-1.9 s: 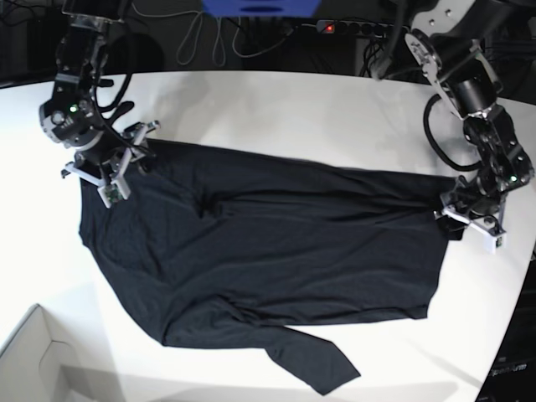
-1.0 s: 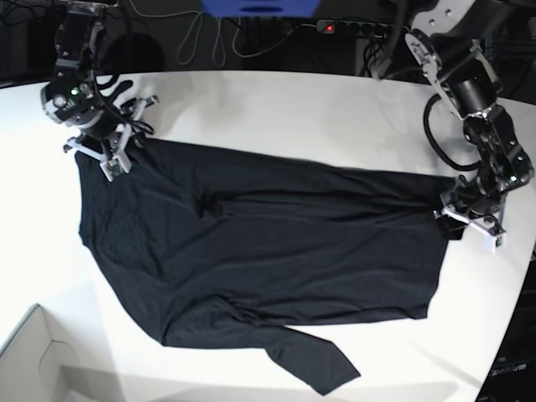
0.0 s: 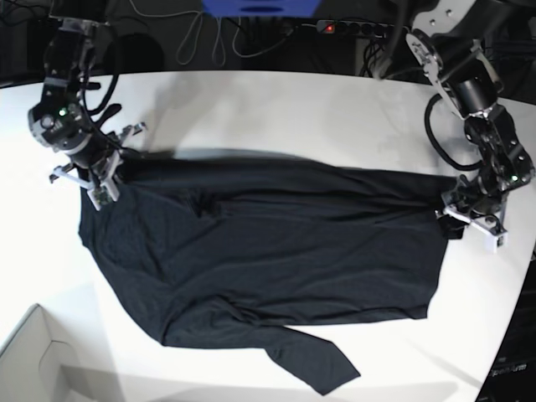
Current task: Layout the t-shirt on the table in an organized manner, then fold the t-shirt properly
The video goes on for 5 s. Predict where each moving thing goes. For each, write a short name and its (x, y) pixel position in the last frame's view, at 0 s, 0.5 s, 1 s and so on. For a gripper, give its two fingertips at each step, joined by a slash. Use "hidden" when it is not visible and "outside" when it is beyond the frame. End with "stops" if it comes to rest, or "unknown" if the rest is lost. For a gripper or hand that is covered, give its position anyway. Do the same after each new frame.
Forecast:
black long-sleeved t-shirt: (255, 250) (254, 250) (254, 250) (254, 250) (254, 250) (258, 245) (263, 241) (276, 235) (276, 235) (278, 232) (285, 224)
robot's left gripper: (458, 220)/(441, 226) (463, 232)/(446, 238) (471, 234)/(453, 240) (454, 186)/(426, 197) (452, 189)/(428, 203) (435, 192)/(434, 194) (458, 184)/(456, 185) (472, 179)/(471, 179) (473, 180)/(471, 180) (478, 179)/(477, 180) (485, 156)/(484, 156)
robot's right gripper: (125, 174)/(122, 176) (115, 174)/(106, 179) (105, 170)/(79, 179) (104, 171)/(76, 179) (106, 161)/(79, 170) (105, 159)/(78, 168) (85, 155)/(57, 163) (124, 136)/(96, 145) (129, 143)/(103, 152) (111, 132)/(110, 132) (110, 120)/(108, 121)

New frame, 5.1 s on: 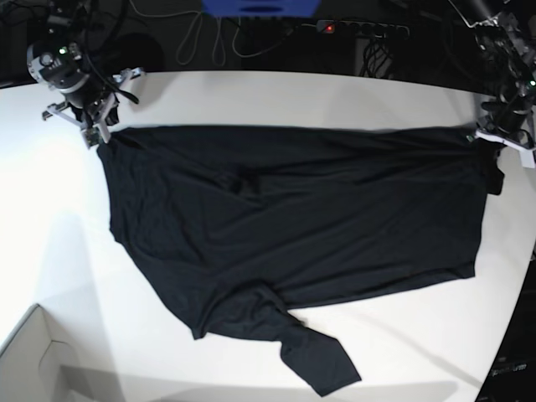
black long-sleeved t-shirt: (287, 222) (287, 222) (286, 217) (285, 210) (286, 201) (290, 192) (289, 189) stops
robot's left gripper: (486, 158)/(484, 159) (486, 160)/(485, 161) (487, 161)/(485, 161) (491, 162)/(490, 163) (494, 156)/(492, 156) (497, 152)/(495, 152) (495, 142)/(493, 143) (492, 127)/(485, 129) (512, 104)/(496, 115) outside/(525, 131) (531, 205)/(511, 217)
robot's right gripper: (114, 120)/(113, 120) (129, 149)/(103, 159) (142, 137)/(119, 144) (122, 113)/(119, 115) (135, 82)/(132, 83) (135, 73)/(132, 75) (134, 73)/(131, 74) (140, 70)/(126, 78) (140, 76)/(122, 85) (88, 116)/(68, 120) (113, 191)/(82, 199)

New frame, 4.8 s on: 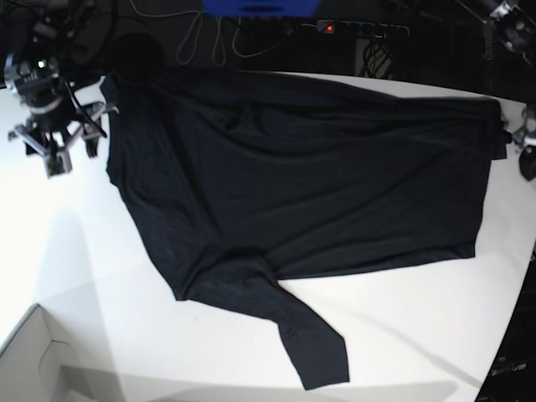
black long-sleeved t-shirt: (287, 186) (287, 186) (287, 186) (287, 186) (289, 187) (291, 188) (291, 188) (291, 188) (291, 187) (291, 179) (291, 168)
robot's left gripper: outside/(528, 173) (506, 248)/(485, 261) (477, 251)/(458, 262) (469, 253)/(452, 261) (462, 259)/(461, 259) (480, 277)/(479, 277) (481, 276)/(480, 277) (480, 270)/(479, 271) (479, 270)/(479, 271) (482, 269)/(481, 270) (503, 246)/(502, 247)
robot's right gripper: (93, 148)/(65, 154) (155, 211)/(126, 221) (148, 210)/(120, 221) (164, 211)/(137, 224) (189, 261)/(164, 272) (199, 278)/(176, 284) (178, 289)/(153, 290) (181, 275)/(161, 275) (172, 263)/(172, 263) (147, 263)/(146, 263) (136, 235)/(135, 235)

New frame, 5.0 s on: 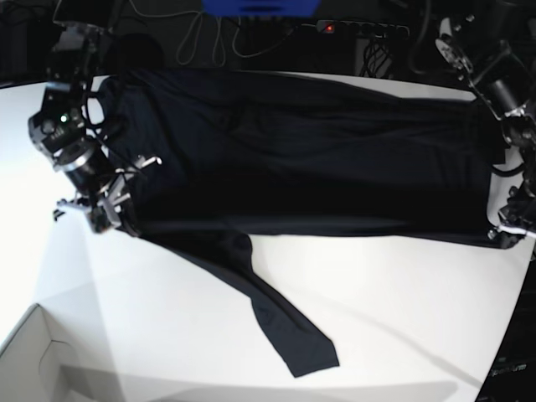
black long-sleeved t-shirt: (291, 168) (290, 156) (289, 148) (289, 147) (289, 147) (289, 146) (289, 144) (289, 144) stops
robot's left gripper: (503, 246)/(502, 247) (500, 198)/(499, 198) (514, 173)/(513, 173) (511, 156)/(511, 156) (496, 139)/(496, 140) (501, 132)/(489, 140) (512, 130)/(499, 137) (516, 145)/(503, 151) (518, 150)/(505, 157) stops
robot's right gripper: (136, 235)/(135, 235) (115, 190)/(114, 190) (129, 148)/(128, 149) (136, 126)/(136, 126) (137, 115)/(136, 115) (142, 106)/(124, 114) (129, 149)/(103, 158) (234, 223)/(207, 240) (261, 256)/(238, 268) (242, 256)/(221, 265) (260, 268)/(256, 270)

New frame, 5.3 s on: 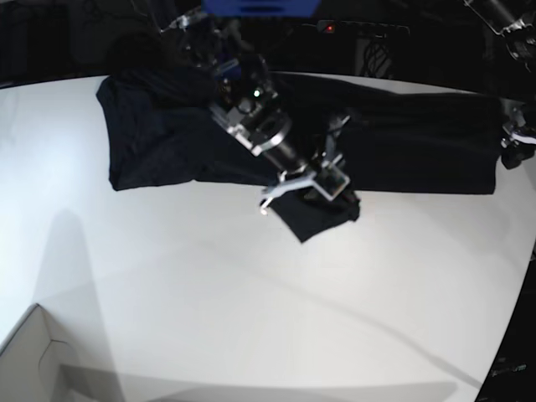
robot's left gripper: (520, 160)/(507, 167) (521, 159)/(506, 167) (520, 195)/(492, 203) (417, 183)/(387, 184) (414, 176)/(384, 176) (408, 169)/(378, 169) (387, 177)/(359, 177) (419, 166)/(393, 169) (410, 183)/(383, 183) (390, 172)/(364, 172) (380, 173)/(380, 173)
robot's right gripper: (344, 204)/(341, 207) (397, 143)/(393, 148) (368, 172)/(348, 190) (276, 143)/(255, 158) (266, 168)/(244, 182) (186, 210)/(161, 216) (179, 211)/(154, 216) stops

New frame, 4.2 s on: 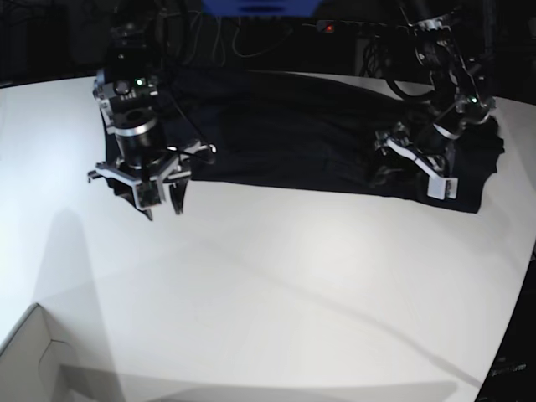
robot's left gripper: (398, 181)/(370, 180) (384, 171)/(374, 171) (396, 189)/(396, 189) (416, 168)/(384, 170) (395, 172)/(378, 172) (395, 178)/(393, 178) (424, 190)/(422, 190) (347, 160)/(345, 160) (318, 140)/(316, 138) (345, 146)/(316, 127) (392, 167)/(365, 165)

